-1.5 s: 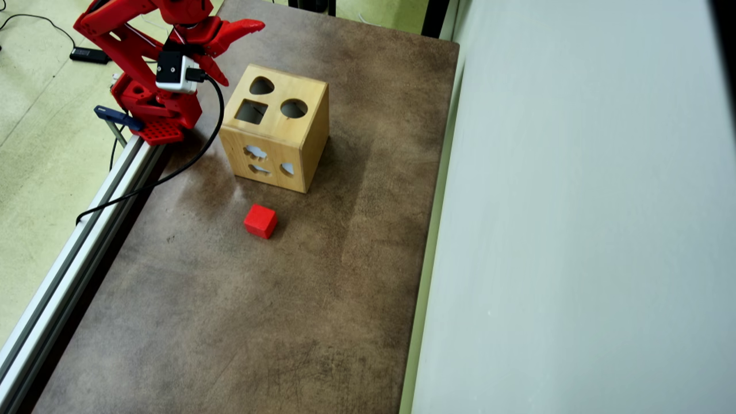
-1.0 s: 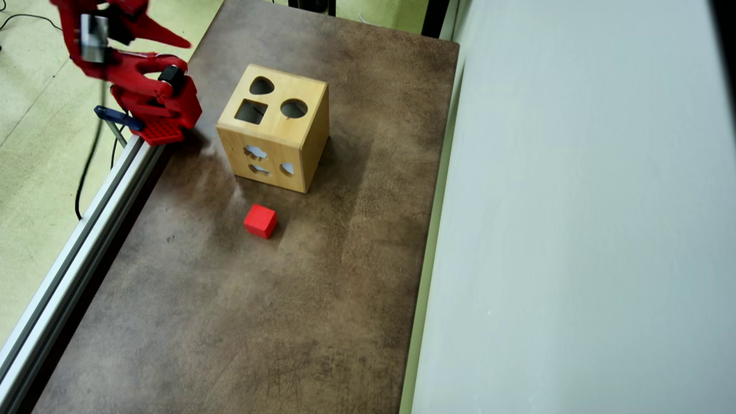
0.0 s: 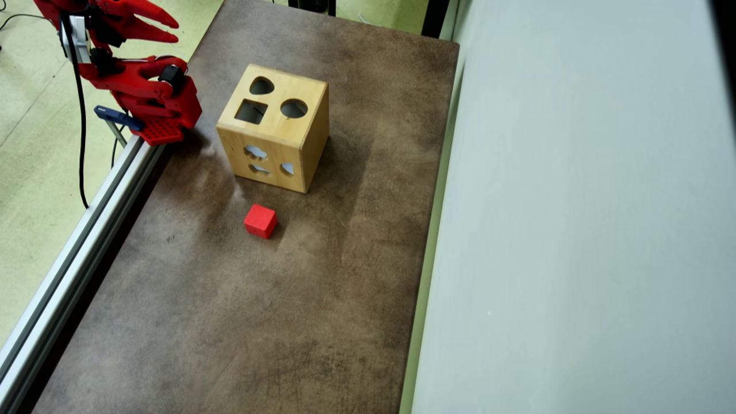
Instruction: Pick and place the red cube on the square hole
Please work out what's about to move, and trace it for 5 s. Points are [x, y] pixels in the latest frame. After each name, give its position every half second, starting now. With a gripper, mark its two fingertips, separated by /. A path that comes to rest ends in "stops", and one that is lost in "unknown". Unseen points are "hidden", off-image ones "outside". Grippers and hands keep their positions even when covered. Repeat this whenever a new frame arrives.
gripper: [185, 39]/[185, 45] [185, 39]/[185, 45] [192, 30]/[190, 36] [215, 36]/[211, 42] [209, 120]/[201, 119] [200, 167]/[191, 163] [232, 194]/[222, 191] [240, 190]/[230, 188] [240, 190]/[225, 187] [232, 177]/[175, 163] [234, 190]/[177, 171]

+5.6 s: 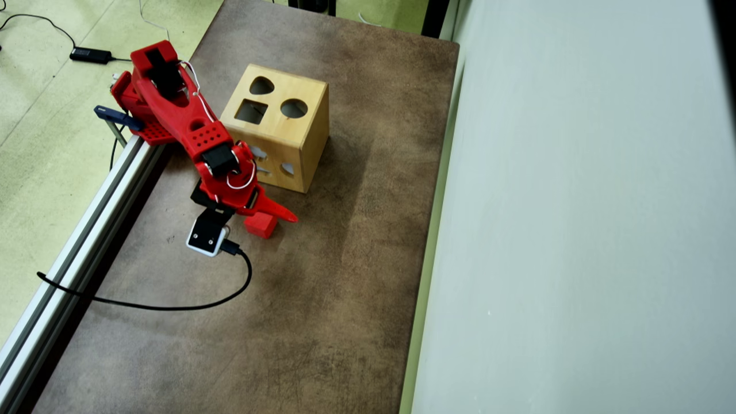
gripper: [240, 212]/[189, 187] [240, 212]/[190, 187] [241, 212]/[190, 187] [241, 212]/[190, 187] [241, 212]/[190, 187] [251, 205]/[199, 183] [252, 213]/[201, 191] [251, 215]/[200, 193] [253, 222]/[215, 206] [252, 222]/[223, 209] [252, 222]/[227, 211]

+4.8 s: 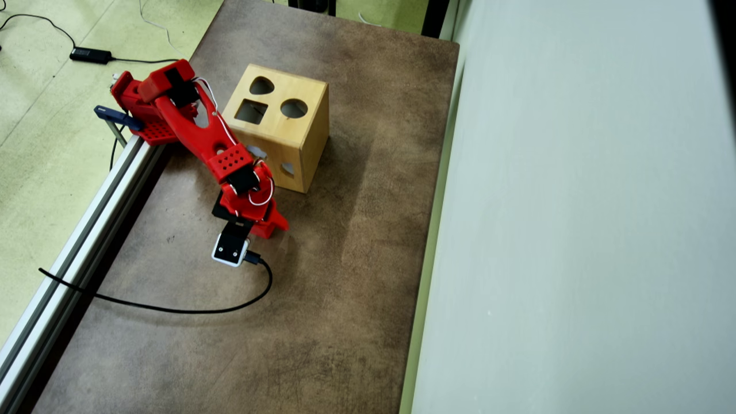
red cube: [261, 221] [260, 221] [258, 221] [255, 208] [226, 149] [219, 112] [227, 89] [235, 66] [238, 82] [242, 97] [244, 101]
gripper: [252, 222]/[223, 209] [252, 222]/[237, 215] [252, 222]/[237, 215] [256, 213]/[240, 208] [233, 165]/[217, 163] [200, 99]/[188, 106] [204, 94]/[194, 99] [239, 76]/[225, 79] [240, 94]/[224, 92] [240, 101]/[223, 98] [240, 103]/[224, 99]

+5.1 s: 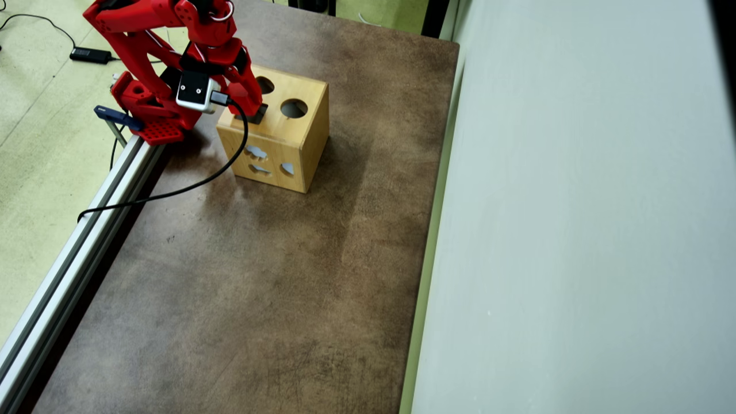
gripper: [240, 103]/[224, 99] [244, 104]/[228, 100] [245, 108]/[229, 103] [245, 111]/[229, 105] [244, 117]/[228, 110] [244, 118]/[228, 111] [244, 118]/[228, 111] [244, 118]/[228, 111] [244, 118]/[228, 110] [240, 115]/[200, 95] [241, 110]/[184, 84]

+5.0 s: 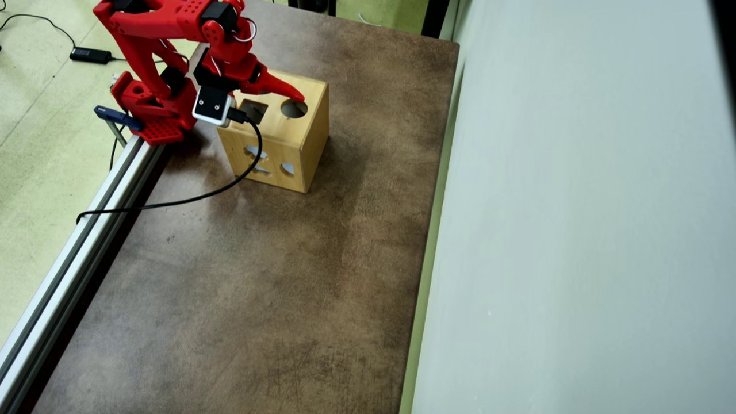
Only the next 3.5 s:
gripper: [241, 110]/[184, 84] [239, 106]/[182, 83] [237, 99]/[181, 81] [232, 90]/[180, 80] [235, 76]/[187, 76] [235, 72]/[189, 75] [221, 76]/[177, 78] [219, 74]/[174, 77]

